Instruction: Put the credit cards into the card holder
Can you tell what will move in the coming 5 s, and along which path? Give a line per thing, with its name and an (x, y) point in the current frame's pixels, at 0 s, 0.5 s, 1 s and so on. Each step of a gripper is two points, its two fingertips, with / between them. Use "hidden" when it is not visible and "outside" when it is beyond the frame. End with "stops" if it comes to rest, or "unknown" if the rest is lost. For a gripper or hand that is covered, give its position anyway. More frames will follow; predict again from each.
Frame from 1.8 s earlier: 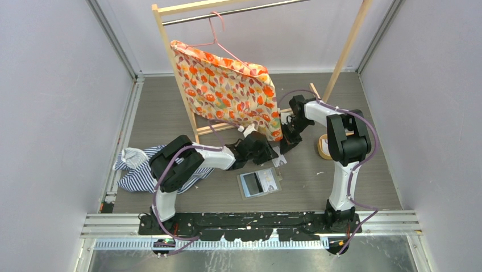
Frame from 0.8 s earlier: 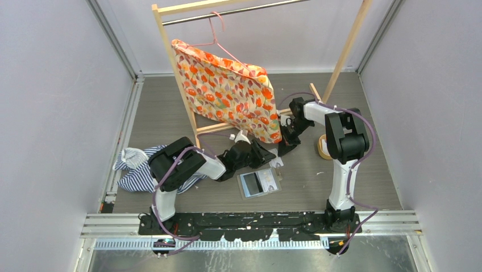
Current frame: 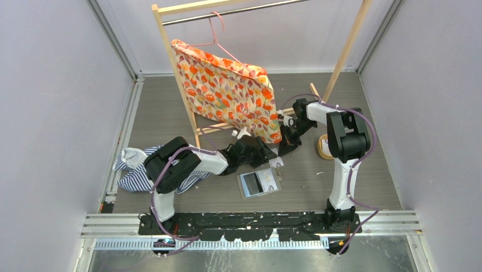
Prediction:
silver credit card: (275, 159) (275, 159) (274, 159) (275, 159) (275, 159) (274, 159) (273, 159) (273, 159) (273, 159) (277, 169) (280, 177)
robot's left gripper: (268, 160)/(276, 155) (270, 160)/(276, 155) (273, 156)/(278, 152) (266, 160)/(274, 156) (271, 159)/(279, 155) (271, 160)/(278, 156) (257, 159)/(265, 159) (259, 196)/(266, 200) (264, 197)/(272, 200) (252, 186)/(260, 187) (239, 174)/(247, 175)
robot's right gripper: (279, 156)/(280, 156) (280, 155)/(281, 155) (279, 156)/(279, 156) (279, 156)/(279, 156) (280, 155)/(280, 156) (277, 157)/(278, 157) (277, 148)/(280, 147) (266, 151)/(269, 150) (267, 151)/(269, 151) (279, 166)/(281, 165) (285, 165)/(288, 163)

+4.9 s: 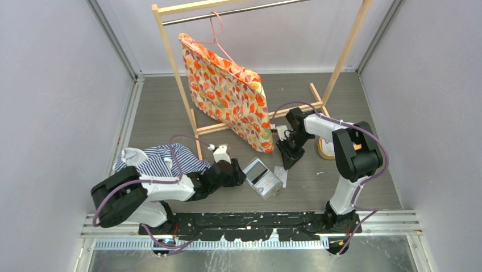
silver credit card: (280, 177) (280, 177) (279, 179) (278, 181) (277, 184) (276, 186) (275, 188) (274, 191) (273, 193) (272, 196) (271, 198)
clear card holder: (262, 178) (264, 178) (263, 177) (262, 175) (260, 174) (259, 172) (258, 171) (257, 169) (256, 168) stops
robot's left gripper: (237, 176)/(246, 176) (257, 192)/(263, 195) (271, 195)/(278, 197) (244, 180)/(252, 180) (231, 185)/(246, 186) (240, 193)/(253, 196) (253, 205)/(264, 211) (250, 198)/(263, 209) (243, 195)/(254, 207) stops
robot's right gripper: (285, 169)/(288, 167) (276, 159)/(278, 158) (283, 173)/(284, 172) (280, 170)/(282, 167) (280, 169)/(282, 165) (278, 189)/(279, 185) (276, 191)/(277, 188) (279, 190)/(280, 187) (277, 194)/(278, 192) (274, 188)/(275, 185) (272, 194)/(273, 190)

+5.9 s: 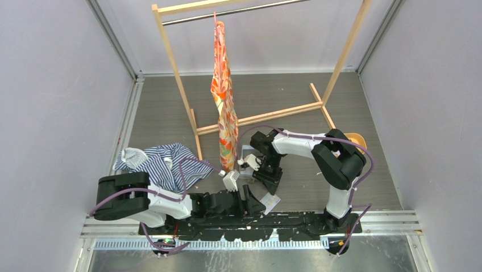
robot's left gripper: (254, 207)/(265, 206) (254, 210)/(265, 205) (262, 211)/(270, 202) (259, 212)/(267, 203) (261, 212)/(270, 202) (258, 213)/(268, 203) (263, 213)/(274, 202) stops

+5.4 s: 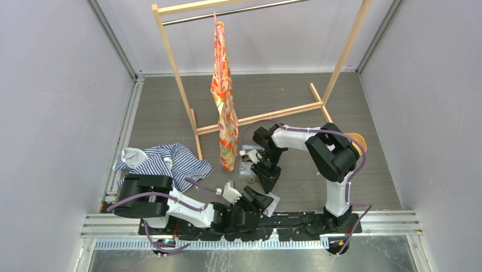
robot's left gripper: (263, 207)/(272, 198) (257, 203)/(268, 196) (244, 192)/(258, 194) (233, 186)/(245, 186) (232, 186)/(244, 185) (229, 186)/(241, 186) (228, 186)/(240, 185) (227, 187)/(239, 186) (225, 186)/(237, 185) stops
robot's right gripper: (267, 193)/(269, 191) (273, 175)/(274, 172) (285, 197)/(283, 192) (280, 211)/(264, 197) (276, 214)/(261, 200) (276, 214)/(262, 203) (275, 212)/(261, 201) (274, 211)/(260, 201) (272, 211)/(258, 201) stops

